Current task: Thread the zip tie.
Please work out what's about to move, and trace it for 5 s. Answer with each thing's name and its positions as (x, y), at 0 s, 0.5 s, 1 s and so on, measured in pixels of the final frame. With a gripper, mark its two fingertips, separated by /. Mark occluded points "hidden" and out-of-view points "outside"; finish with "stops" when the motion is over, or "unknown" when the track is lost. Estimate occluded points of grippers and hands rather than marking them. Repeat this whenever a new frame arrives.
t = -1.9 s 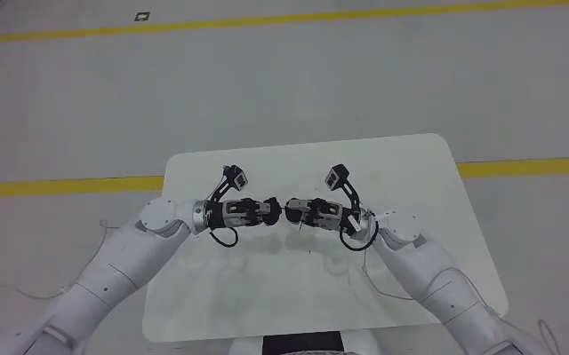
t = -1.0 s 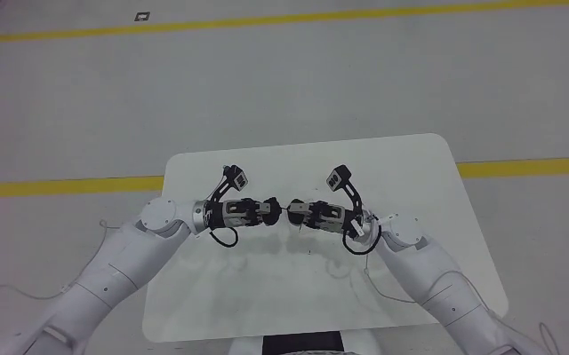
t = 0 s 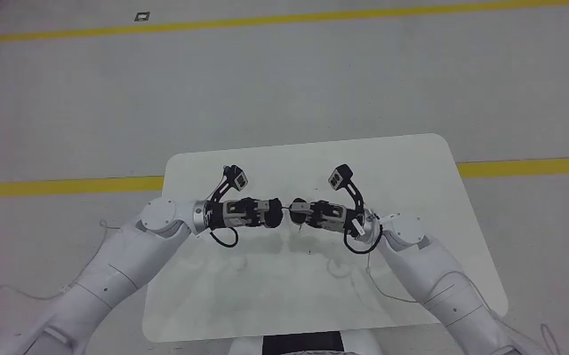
black zip tie: (276, 209) (276, 210) (276, 210) (276, 213) (274, 215) (272, 216) (271, 218) stops
robot's left gripper: (282, 213)/(280, 205) (278, 226)/(267, 203) (279, 227)/(267, 203) (278, 227)/(266, 203) (283, 227)/(275, 209) (282, 224)/(278, 212) (283, 222)/(280, 215) stops
robot's right gripper: (289, 207)/(289, 208) (291, 210)/(290, 210) (290, 209)/(290, 209) (290, 212)/(289, 213) (284, 216)/(283, 217) (286, 214)/(285, 215) (284, 219)/(284, 219) stops

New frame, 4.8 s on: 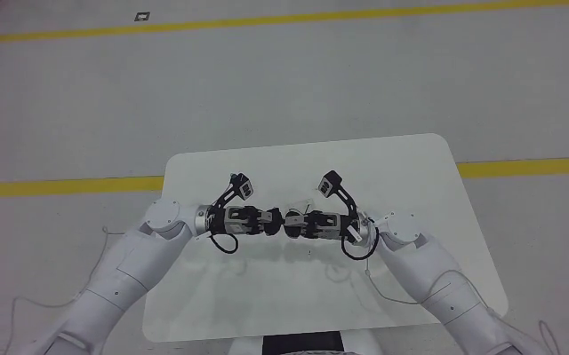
black zip tie: (270, 221) (269, 220) (268, 220) (266, 213) (261, 205) (245, 196) (240, 194) stops
robot's left gripper: (283, 220)/(283, 220) (281, 218)/(281, 218) (280, 219)/(280, 219) (281, 210)/(281, 210) (273, 201)/(272, 201) (257, 191)/(257, 191) (252, 190)/(252, 190) stops
robot's right gripper: (283, 222)/(283, 222) (289, 212)/(284, 226) (302, 203)/(292, 228) (302, 203)/(292, 228) (302, 203)/(292, 228) (302, 203)/(292, 228) (283, 218)/(299, 230) (278, 219)/(303, 226) (274, 206)/(313, 201) (275, 216)/(315, 202) (277, 225)/(316, 206)

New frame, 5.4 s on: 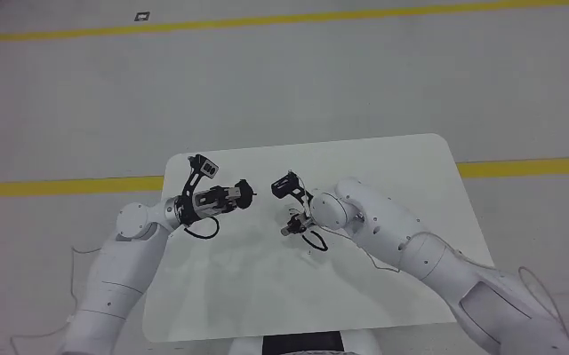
robot's right gripper: (281, 235)/(317, 208) (273, 238)/(307, 211) (278, 230)/(313, 203) (287, 223)/(303, 211) (292, 218)/(301, 211) (293, 217)/(305, 209) (294, 219)/(304, 212) (298, 213)/(298, 213) (299, 211)/(299, 211) (295, 216)/(305, 210) (295, 216)/(301, 212)

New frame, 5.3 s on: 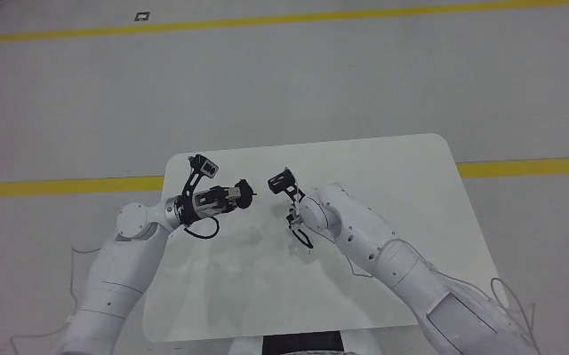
robot's right gripper: (292, 216)/(297, 213) (294, 215)/(308, 207) (295, 214)/(306, 206) (299, 213)/(304, 209) (300, 210)/(300, 209) (297, 211)/(305, 206) (295, 214)/(311, 203) (302, 209)/(302, 209) (304, 206)/(304, 206) (303, 207)/(303, 207) (292, 205)/(293, 205)

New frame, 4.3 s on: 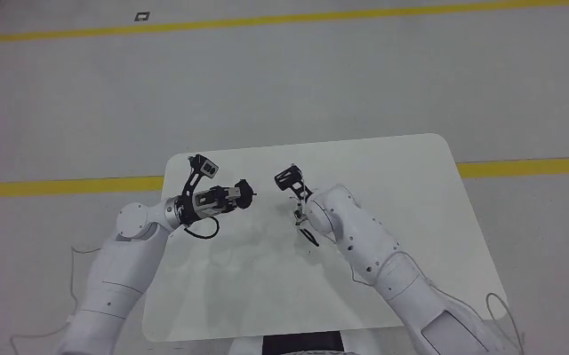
black zip tie: (240, 194) (240, 194) (241, 194) (248, 193) (257, 188) (263, 184) (268, 180) stops
black zip tie: (299, 208) (293, 205) (292, 196) (298, 179) (302, 167) (301, 163) (299, 160) (293, 159) stops
robot's left gripper: (252, 190)/(252, 190) (252, 190)/(252, 190) (252, 190)/(252, 190) (256, 185)/(256, 185) (268, 183)/(268, 182) (270, 181)/(270, 180) (279, 173)/(279, 173) stops
robot's right gripper: (303, 207)/(303, 207) (296, 205)/(296, 205) (292, 205)/(293, 205) (301, 175)/(302, 175) (298, 171)/(299, 171) (295, 167)/(296, 167) (298, 160)/(298, 160) (291, 160)/(291, 160) stops

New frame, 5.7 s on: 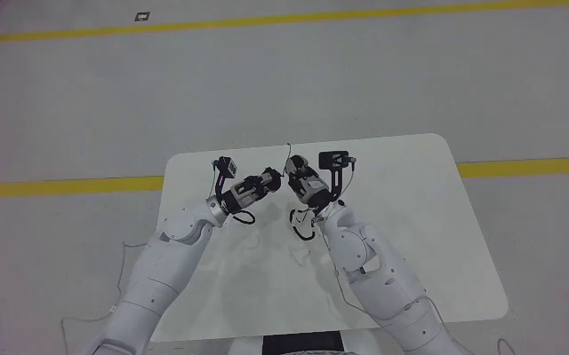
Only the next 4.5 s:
black zip tie: (288, 159) (288, 160) (288, 160) (290, 160) (291, 159) (289, 160) (287, 161) (286, 163) (281, 165) (276, 164)
robot's right gripper: (287, 160)/(287, 160) (288, 161)/(288, 161) (287, 162)/(287, 162) (290, 161)/(290, 161) (290, 161)/(291, 161) (288, 162)/(289, 162) (286, 164)/(286, 164) (284, 165)/(285, 164) (275, 167)/(306, 163) (285, 165)/(324, 161)

